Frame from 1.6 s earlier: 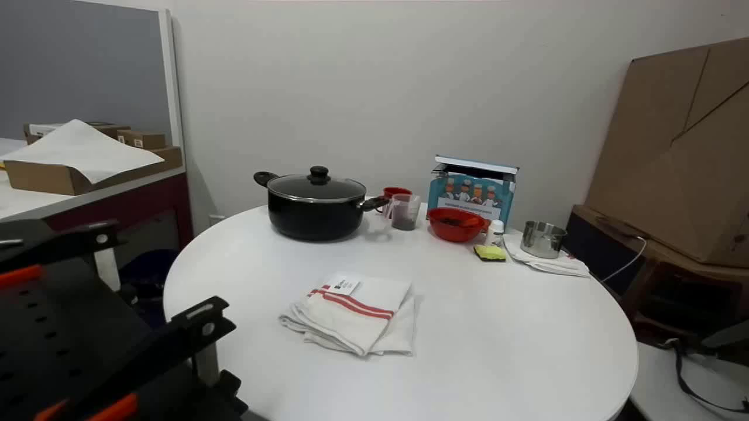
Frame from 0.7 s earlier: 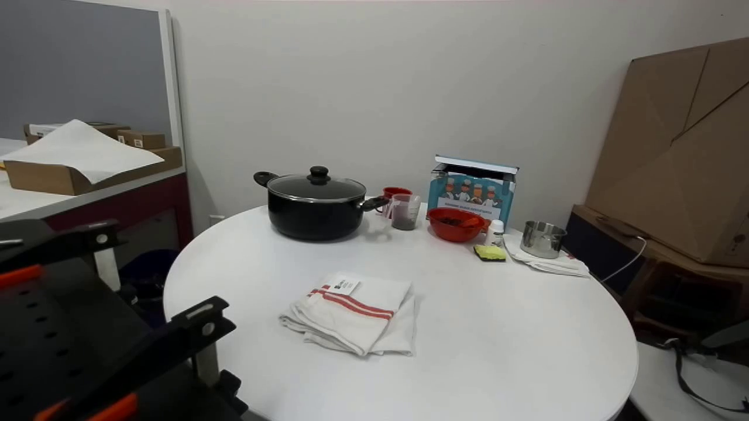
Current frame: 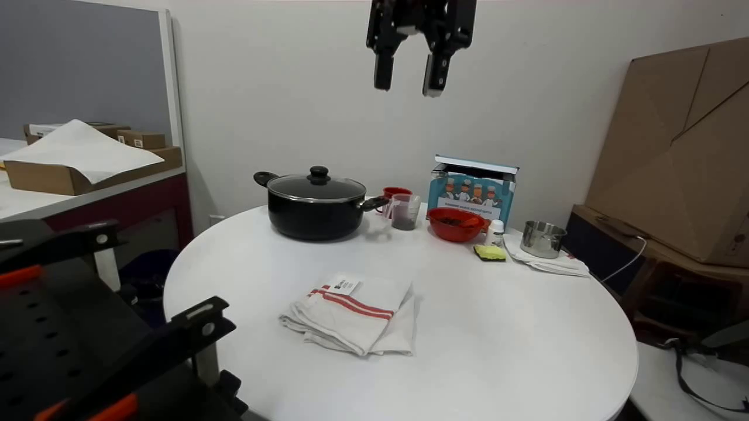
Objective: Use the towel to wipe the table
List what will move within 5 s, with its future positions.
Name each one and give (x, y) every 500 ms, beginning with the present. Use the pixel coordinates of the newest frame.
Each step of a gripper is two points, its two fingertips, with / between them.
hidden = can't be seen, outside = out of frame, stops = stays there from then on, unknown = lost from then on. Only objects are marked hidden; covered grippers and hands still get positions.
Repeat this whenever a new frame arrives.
white towel with red stripes: (352, 313) (352, 313) (352, 313) (352, 313) (352, 314) (357, 316) (415, 343) (454, 358) (429, 331) (373, 284) (358, 278)
gripper: (432, 98)/(386, 93) (413, 180)/(376, 166) (408, 239)/(376, 218) (397, 269)/(371, 244) (379, 305)/(357, 278) (369, 314)/(358, 300) (415, 326)/(412, 322) (489, 344)/(484, 339) (427, 326)/(424, 322) (375, 268)/(371, 265) (358, 255)/(354, 252)

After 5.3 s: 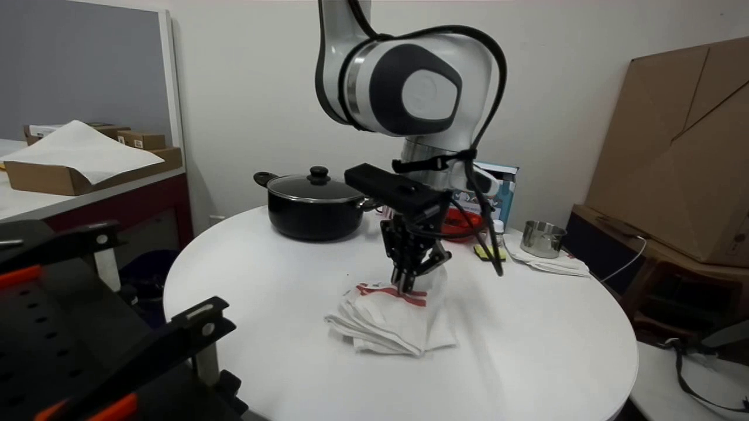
white towel with red stripes: (394, 313) (399, 331) (387, 328) (359, 309) (349, 304) (323, 294) (295, 281) (267, 270) (226, 261) (189, 257) (242, 261)
gripper: (401, 291)/(397, 288) (410, 332)/(405, 328) (396, 320)/(391, 318) (367, 304)/(363, 301) (357, 299)/(353, 296) (356, 298)/(352, 296) (333, 284)/(330, 282) (277, 264)/(273, 262) (231, 253)/(226, 252) (193, 247)/(188, 247) (251, 253)/(246, 253)

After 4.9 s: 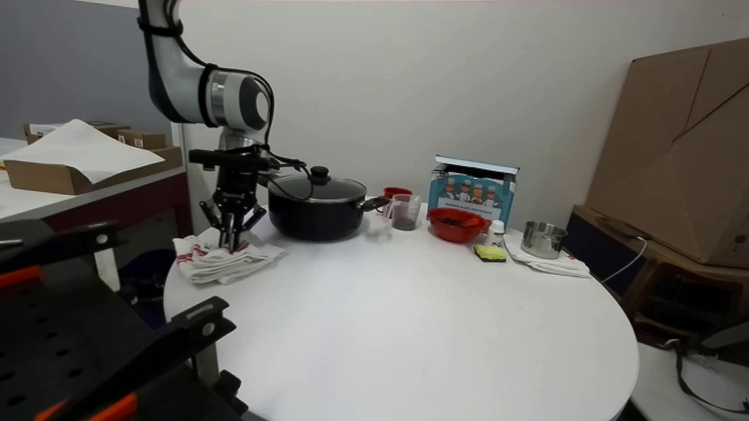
white towel with red stripes: (226, 257) (284, 272) (329, 298) (343, 320) (358, 342) (370, 343) (379, 303) (384, 282) stops
gripper: (231, 250)/(226, 250) (288, 263)/(284, 263) (337, 289)/(332, 288) (386, 352)/(381, 349) (390, 387)/(385, 382) (375, 306)/(370, 304) (385, 256)/(378, 254) (389, 256)/(361, 248) (338, 254)/(300, 243) (321, 214)/(283, 204) (332, 167)/(291, 160)

